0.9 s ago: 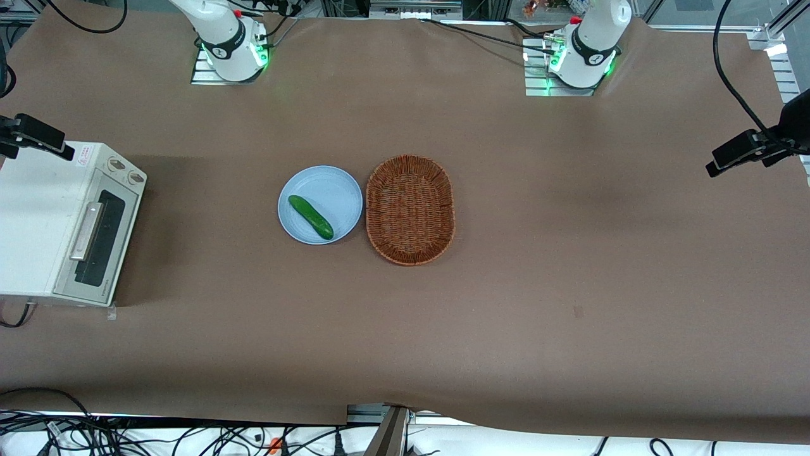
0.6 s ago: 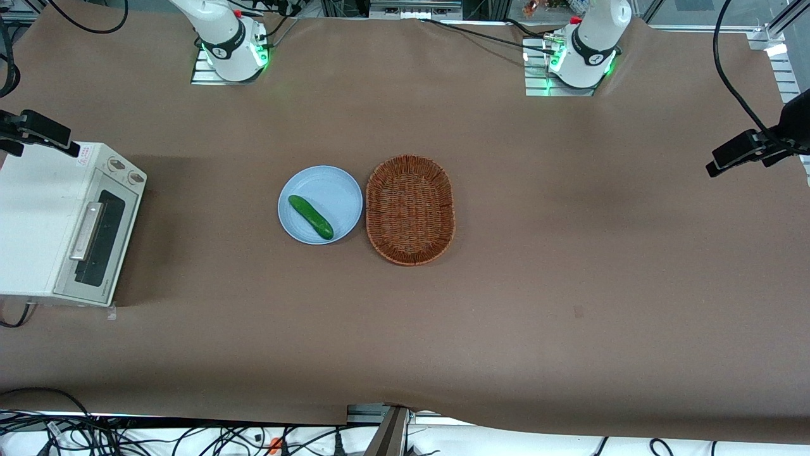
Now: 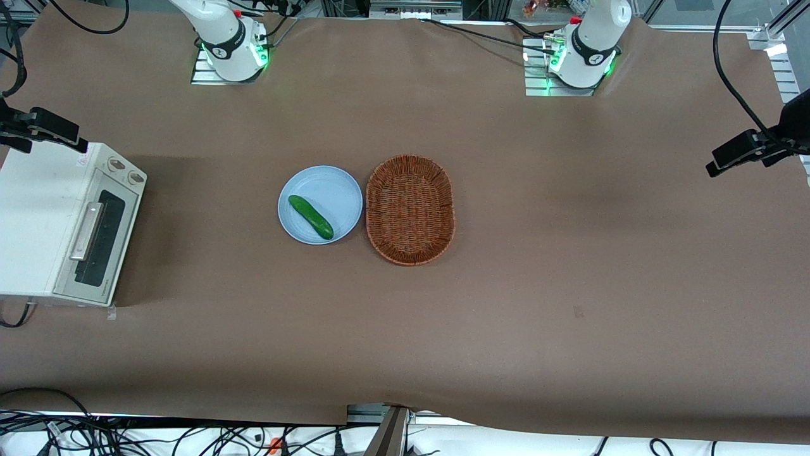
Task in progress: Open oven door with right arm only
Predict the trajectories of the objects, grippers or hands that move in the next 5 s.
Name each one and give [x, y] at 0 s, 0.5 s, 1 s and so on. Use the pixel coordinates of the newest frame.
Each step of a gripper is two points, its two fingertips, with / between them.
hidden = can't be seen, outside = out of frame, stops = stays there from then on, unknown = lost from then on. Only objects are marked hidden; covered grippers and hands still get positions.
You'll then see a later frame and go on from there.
toaster oven door: [100, 237] [100, 237] [100, 237] [100, 237] [100, 237] [100, 237] [100, 237] [100, 237] [102, 237] [108, 237] [121, 239]
gripper: [34, 149]/[84, 148] [55, 145]/[105, 143] [76, 146]/[124, 144] [120, 165]/[143, 164] [145, 200]/[145, 200] [105, 219]/[106, 219] [84, 219]/[85, 218] [86, 222]/[87, 222] [99, 223]/[99, 223] [123, 227]/[123, 227] [154, 235]/[154, 235]

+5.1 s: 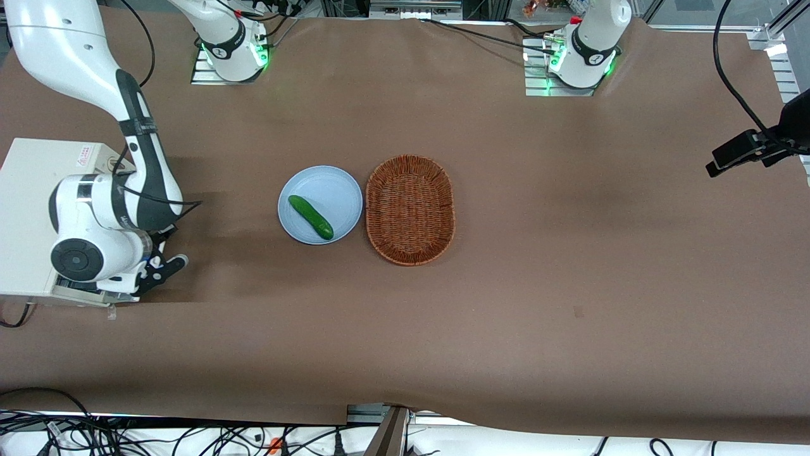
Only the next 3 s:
toaster oven door: [124, 239] [141, 244] [152, 249] stops
gripper: [161, 237]/[161, 237] [187, 246]/[187, 246] [196, 244]/[196, 244] [182, 249]/[191, 246] [126, 244]/[161, 231] [78, 221]/[123, 212] [53, 174]/[101, 168]

